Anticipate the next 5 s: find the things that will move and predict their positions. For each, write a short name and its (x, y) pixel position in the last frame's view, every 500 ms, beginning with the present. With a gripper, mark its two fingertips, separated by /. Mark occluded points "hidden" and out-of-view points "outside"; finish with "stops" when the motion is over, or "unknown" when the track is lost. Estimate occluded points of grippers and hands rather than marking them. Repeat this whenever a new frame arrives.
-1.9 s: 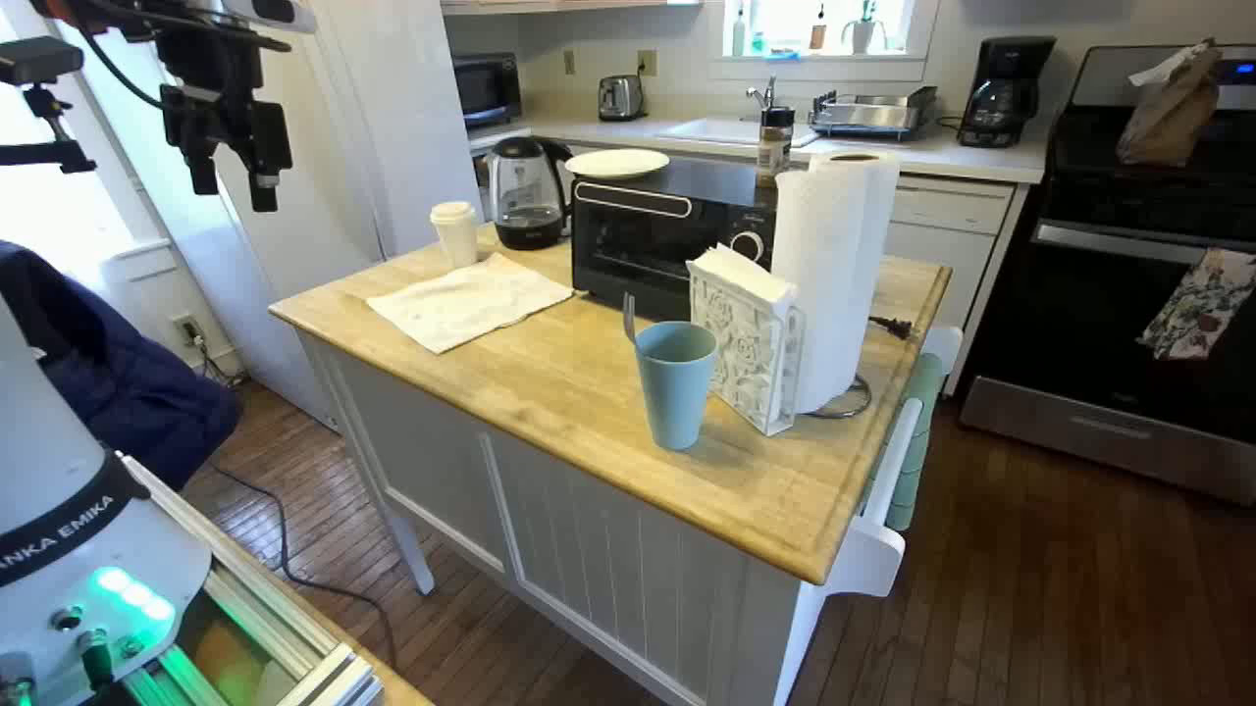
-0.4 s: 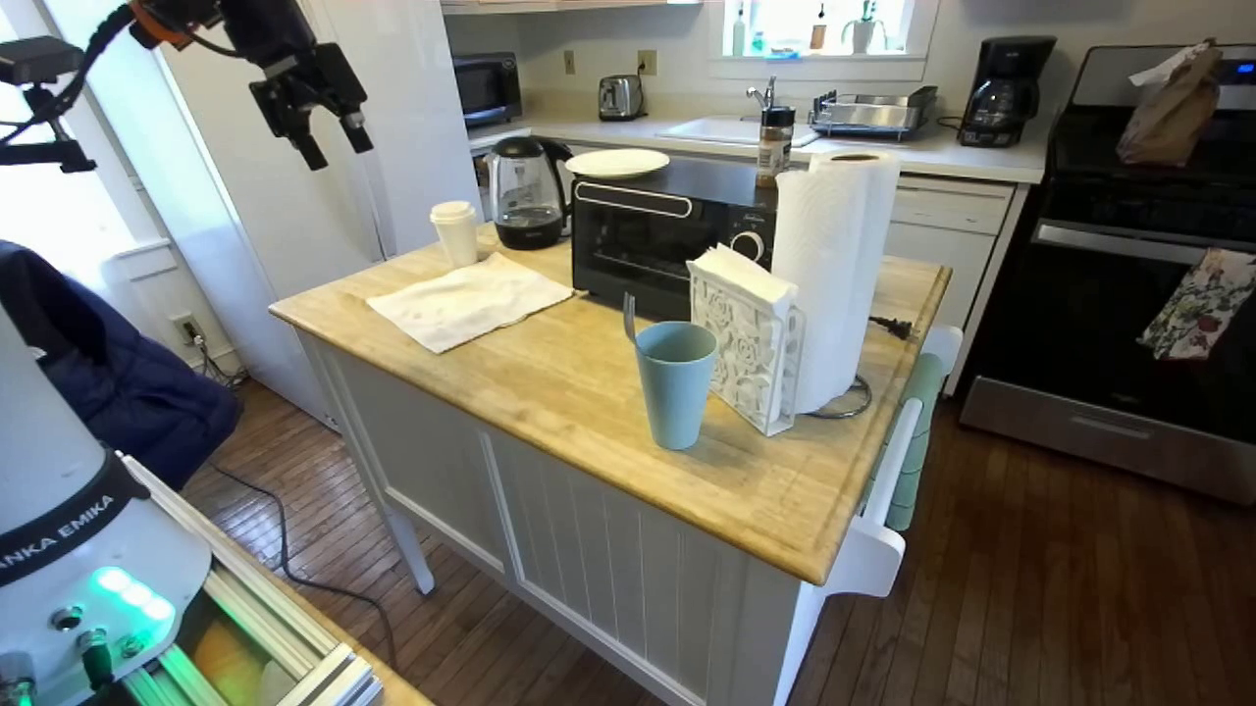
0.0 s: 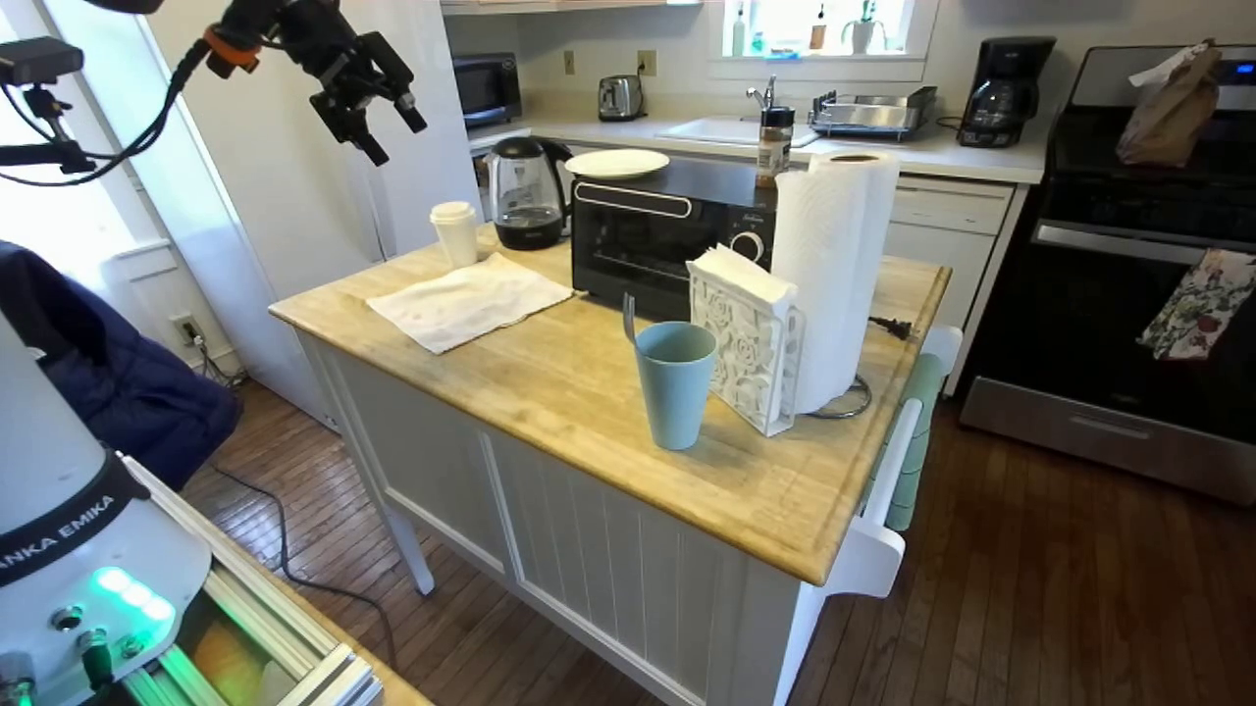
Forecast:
gripper: (421, 128)/(387, 159) (420, 128)/(386, 159) (420, 128)/(386, 158) (440, 122)/(407, 159) (494, 94)/(467, 145) (514, 87)/(493, 142) (529, 94)/(509, 147) (529, 94)/(509, 146) (541, 117)/(518, 165) (562, 137)/(535, 179) (579, 132)/(552, 174)

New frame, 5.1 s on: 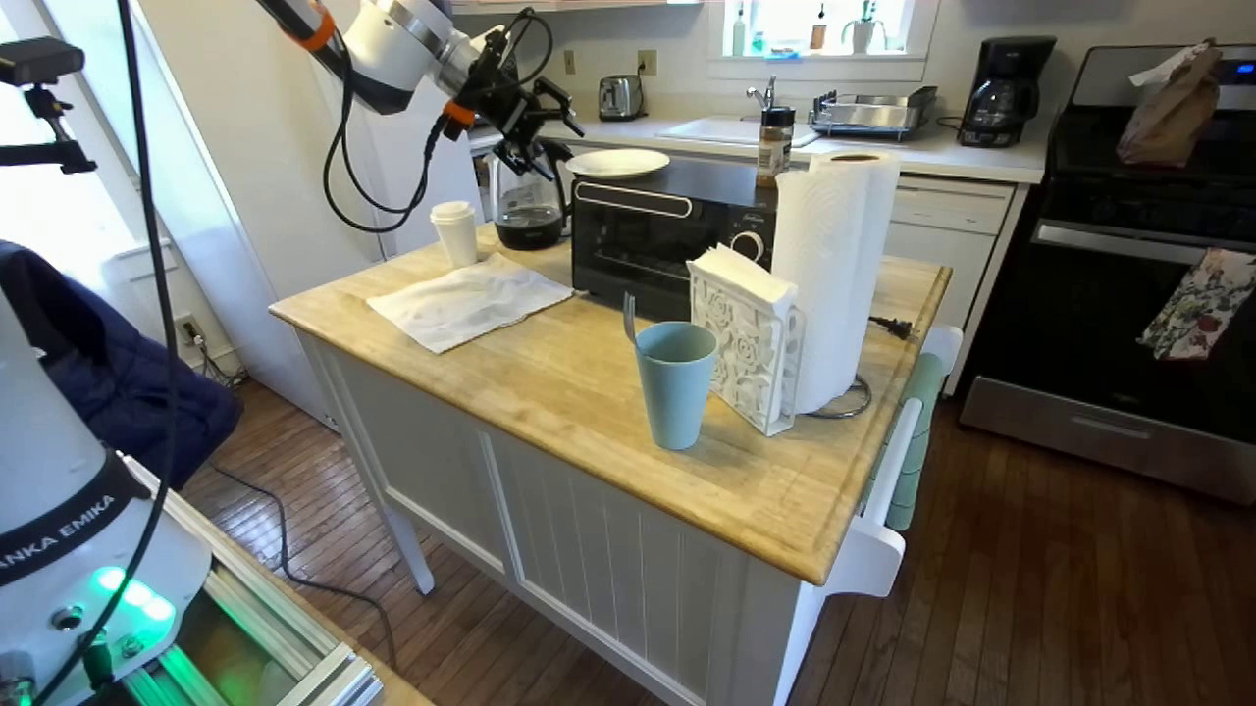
gripper: (582, 134)/(554, 175) (588, 146)/(566, 178) (588, 153)/(571, 176) (586, 161)/(578, 172) stops

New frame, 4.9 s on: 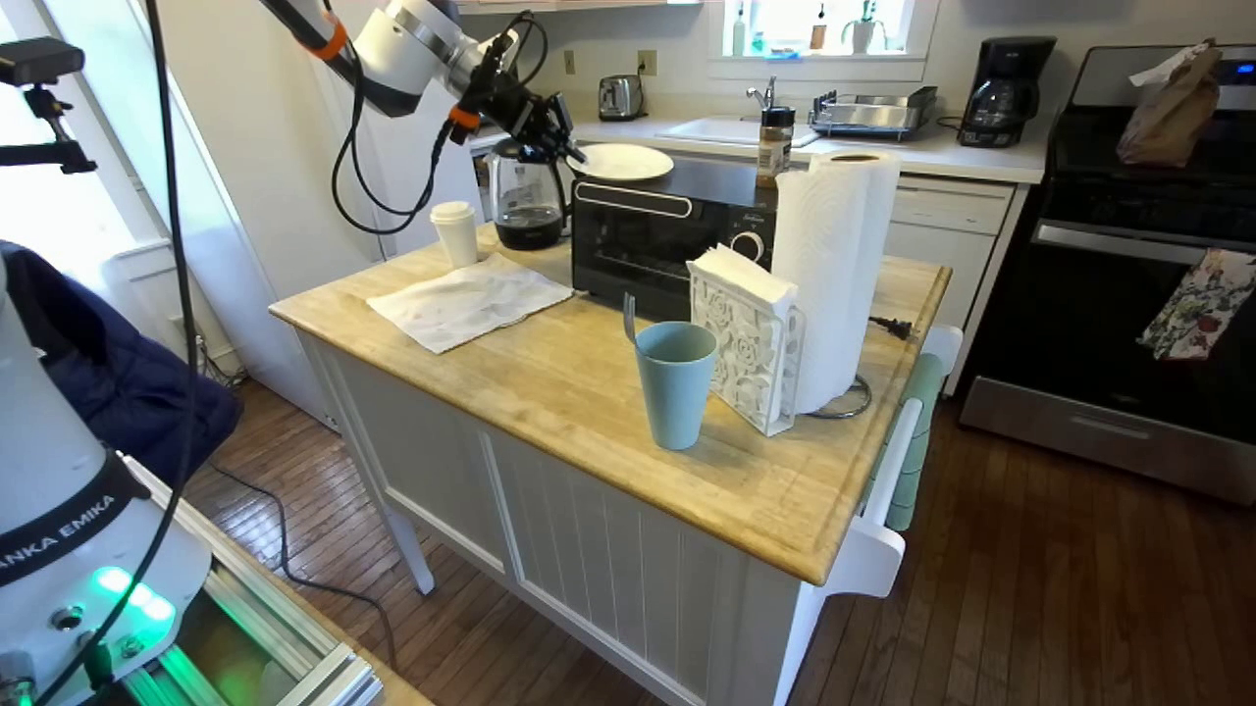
white plate: (618, 161) (618, 162) (618, 165) (619, 165) (621, 164) (624, 163) (618, 157) (611, 150) (601, 147) (576, 174) (551, 201)
gripper: (583, 159)/(581, 162) (584, 160)/(580, 165) (589, 151)/(573, 177) (588, 139)/(563, 181) (588, 149)/(575, 172) (584, 160)/(582, 163) (583, 153)/(582, 155) (579, 143)/(578, 145) (563, 143)/(562, 146) (538, 170)/(538, 173) (516, 195)/(516, 198)

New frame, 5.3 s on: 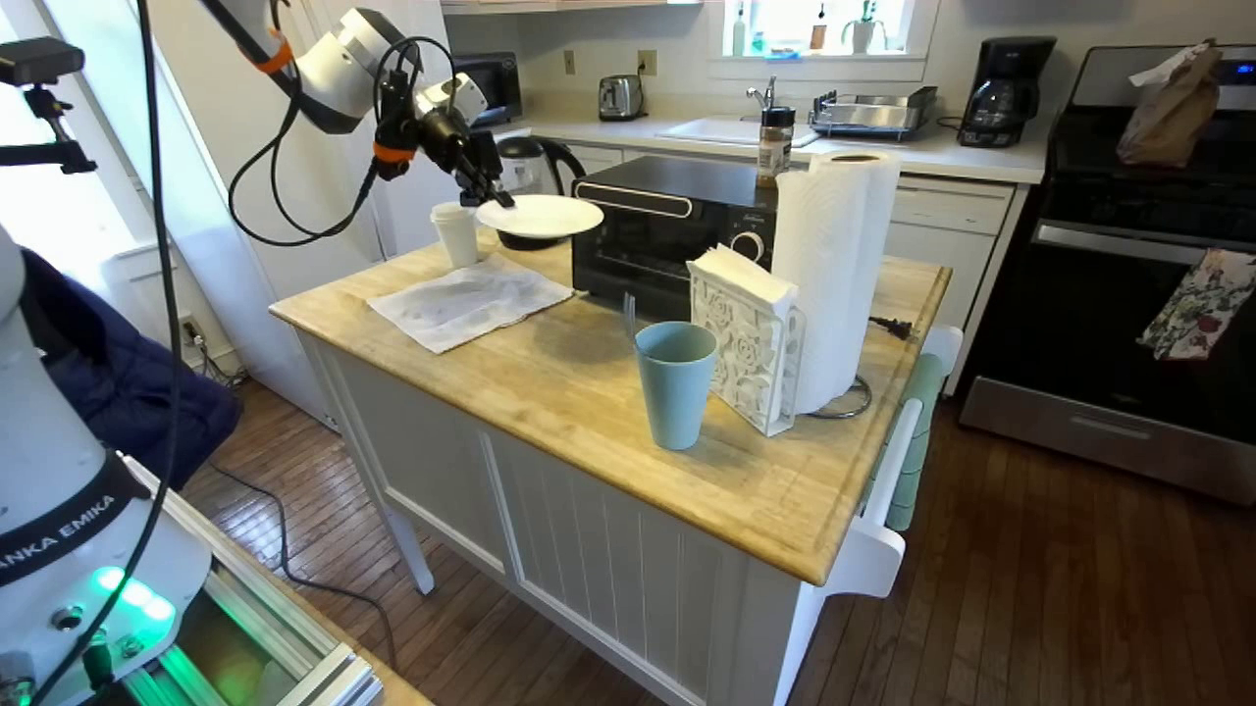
white plate: (538, 216) (536, 258) (534, 300) (537, 328) (540, 340) (543, 349) stops
gripper: (510, 203)/(509, 206) (501, 232)/(500, 234) (510, 280)/(509, 282) (513, 305)/(513, 306) (516, 323)/(515, 325) (518, 324)/(517, 327) (524, 315)/(512, 332) (530, 296)/(510, 322) (561, 268)/(532, 291) (595, 262)/(558, 284) (594, 261)/(556, 283)

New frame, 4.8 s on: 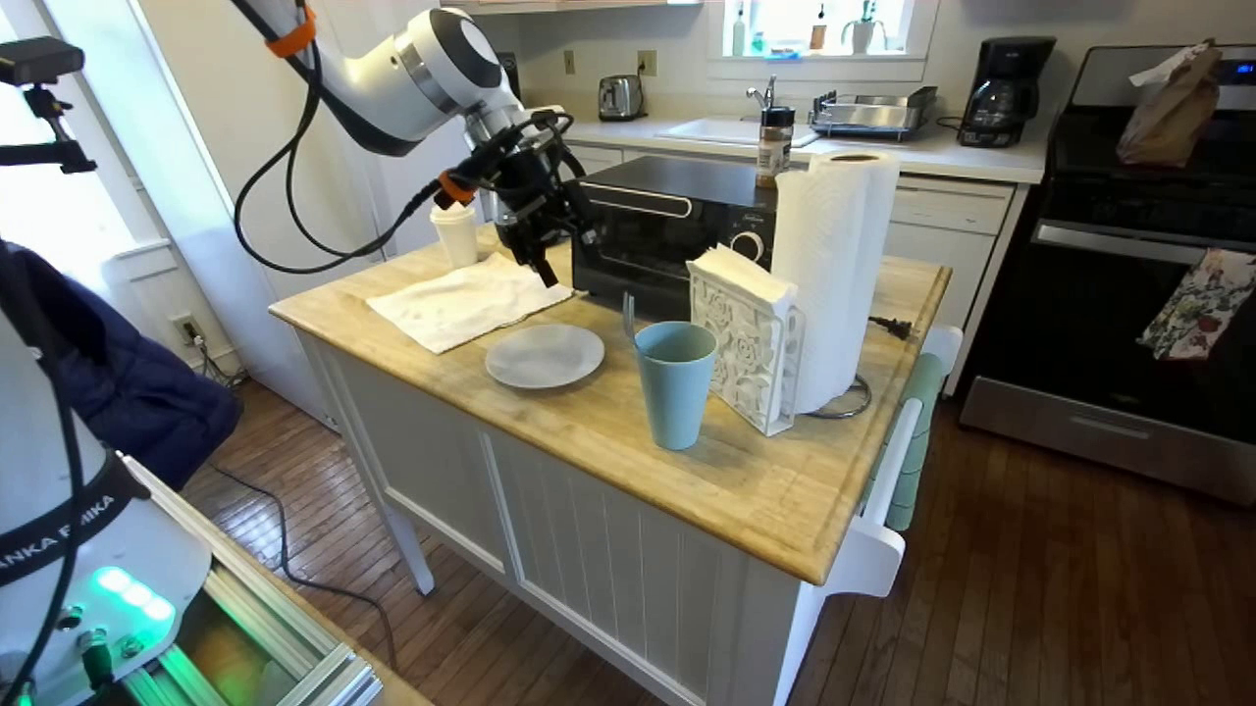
light blue cup: (675, 382) (675, 382) (675, 382) (675, 382) (675, 382) (675, 382) (674, 382) (666, 379) (665, 371) (662, 347) (608, 310)
metal utensil: (646, 357) (646, 357) (646, 357) (646, 357) (646, 357) (645, 357) (643, 357) (636, 355) (636, 347) (630, 323) (579, 288)
gripper: (595, 260)/(556, 283) (591, 245)/(558, 267) (620, 247)/(589, 267) (639, 292)/(609, 294) (655, 315)/(623, 305) (662, 322)/(627, 310) (659, 340)/(627, 329) (651, 349)/(637, 343) (648, 341)/(647, 341) (646, 317)/(644, 317) (592, 283)/(590, 282)

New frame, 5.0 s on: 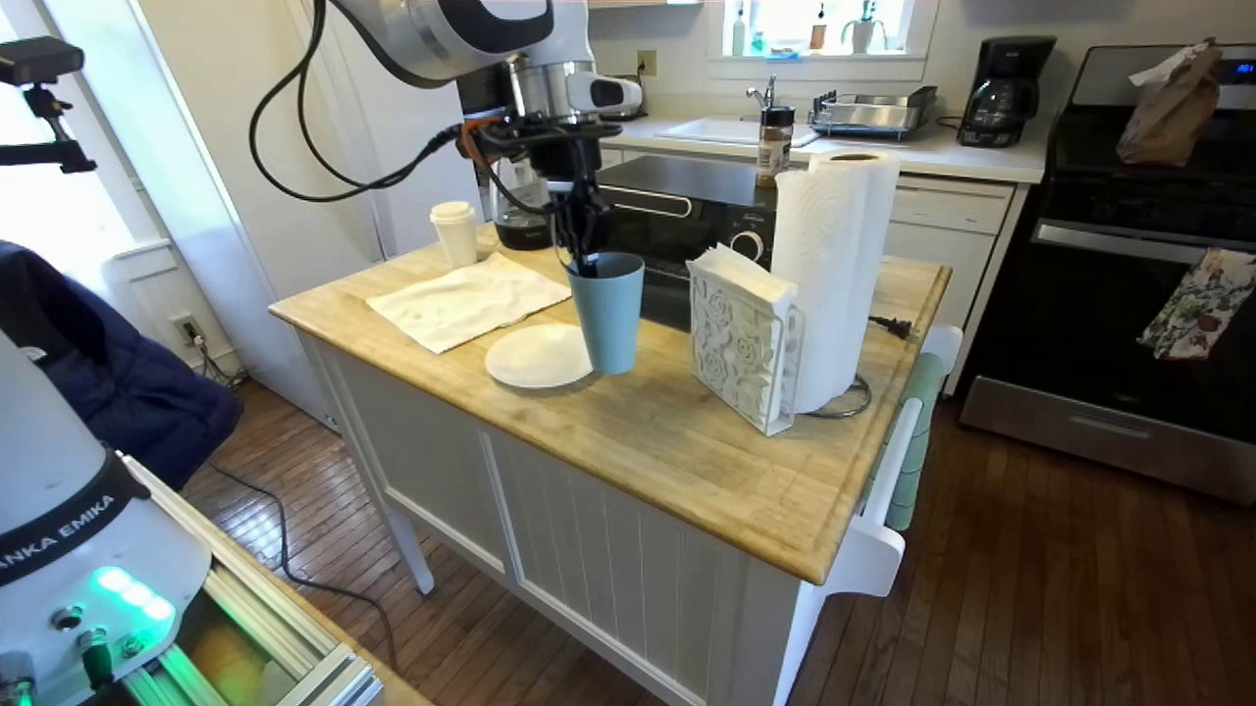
light blue cup: (608, 310) (582, 311) (555, 311) (534, 312) stops
metal utensil: (579, 288) (554, 290) (530, 291) (510, 293) stops
gripper: (592, 283)/(590, 282) (541, 271)/(539, 271) (516, 276)/(515, 276) (518, 287)/(517, 287) (523, 290)/(521, 290) (530, 291)/(520, 288) (545, 271)/(517, 263) (560, 236)/(515, 233) (545, 228)/(486, 225) (536, 233)/(471, 231) (537, 255)/(470, 253)

